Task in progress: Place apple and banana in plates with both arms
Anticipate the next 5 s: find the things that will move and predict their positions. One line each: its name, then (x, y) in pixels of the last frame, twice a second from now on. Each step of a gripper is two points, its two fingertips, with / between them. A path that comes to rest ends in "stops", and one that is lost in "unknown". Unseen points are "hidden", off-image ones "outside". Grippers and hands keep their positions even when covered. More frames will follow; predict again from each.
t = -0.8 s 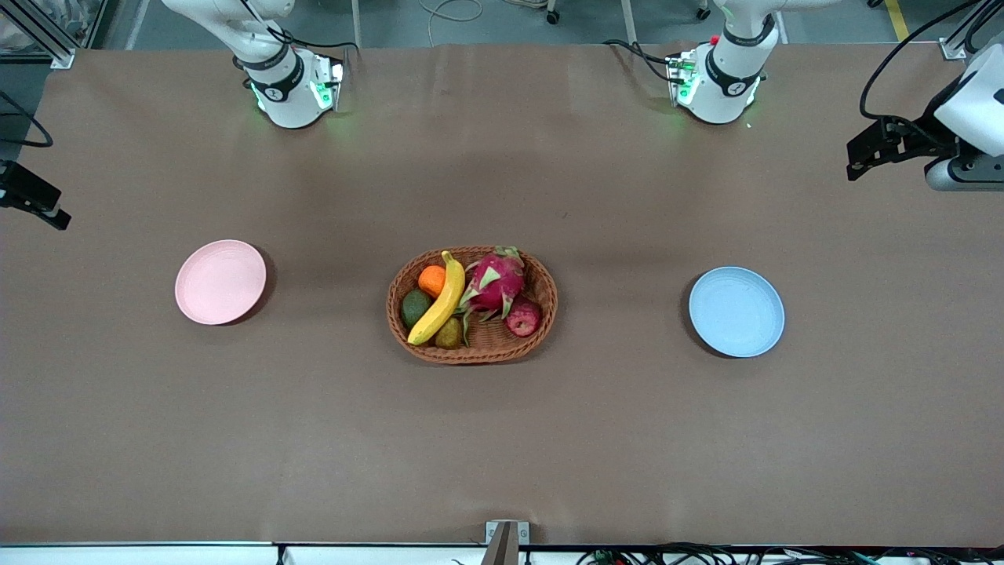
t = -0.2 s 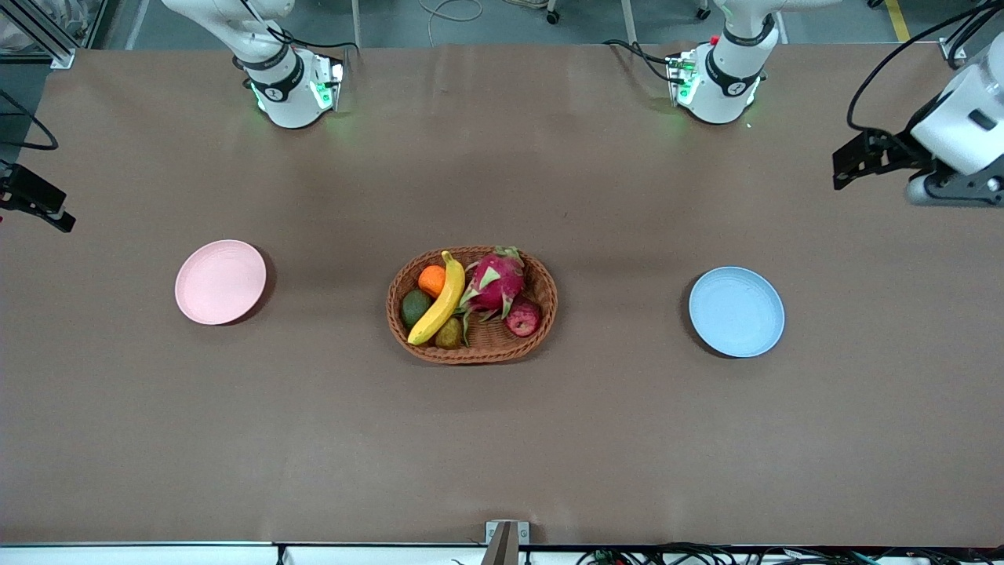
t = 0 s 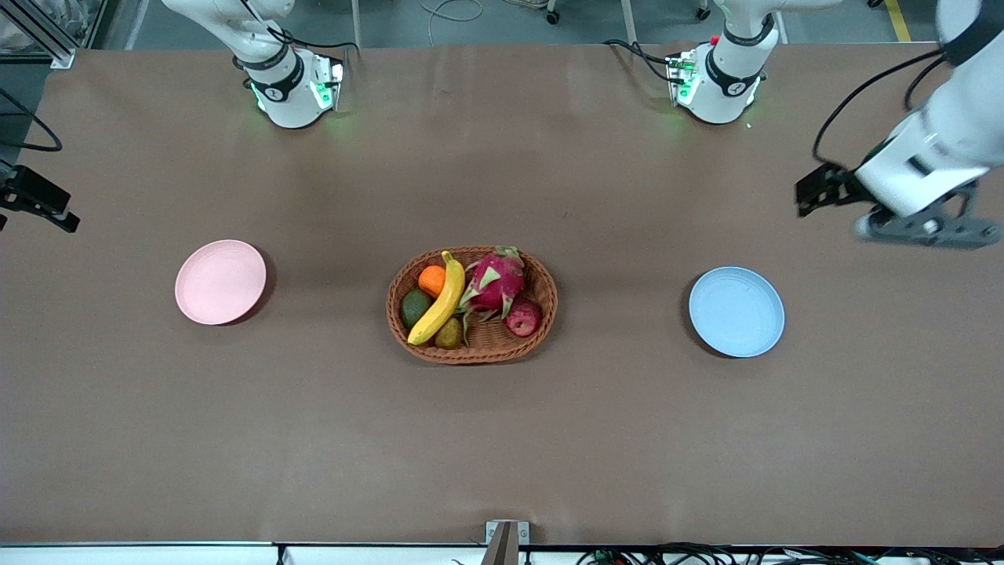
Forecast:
yellow banana: (441, 300) (441, 300) (441, 300) (441, 300) (441, 300) (441, 300) (441, 299) (442, 298) (440, 297) (370, 301) (300, 306)
red apple: (524, 317) (524, 317) hidden hidden hidden hidden hidden hidden (716, 331) (731, 323) (747, 314)
robot's left gripper: (802, 212)/(868, 218) (645, 275)/(699, 274) (543, 308)/(587, 296) (508, 323)/(546, 307) (504, 326)/(541, 309) (499, 324)/(536, 308) (499, 322)/(530, 308) (563, 326)/(597, 308) (700, 335)/(736, 320) (718, 320)/(751, 307) (723, 314)/(759, 302)
robot's right gripper: (6, 224)/(75, 225) (104, 259)/(166, 253) (204, 289)/(255, 284) (315, 306)/(362, 304) (403, 296)/(442, 308) (414, 297)/(443, 311) (418, 300)/(446, 314) (425, 302)/(448, 314) (431, 301)/(452, 311) (433, 305)/(451, 312) (382, 302)/(402, 308)

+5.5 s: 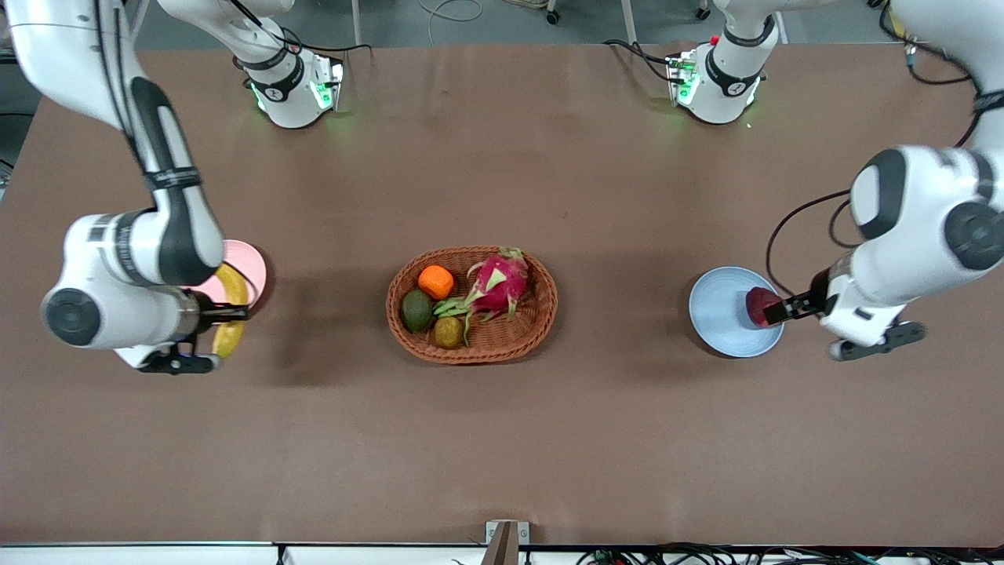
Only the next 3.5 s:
yellow banana: (231, 311) (211, 284) stops
robot's left gripper: (770, 319)/(817, 305) (845, 272)/(906, 262) (865, 218)/(934, 214) (852, 194)/(921, 191) (849, 191)/(918, 189) (842, 190)/(911, 189) (843, 186)/(912, 184) (846, 177)/(916, 175)
robot's right gripper: (221, 308)/(241, 308) (203, 282)/(221, 280) (212, 275)/(230, 274) (152, 280)/(196, 277) (38, 248)/(99, 251) outside/(59, 256) outside/(60, 256) outside/(60, 239)

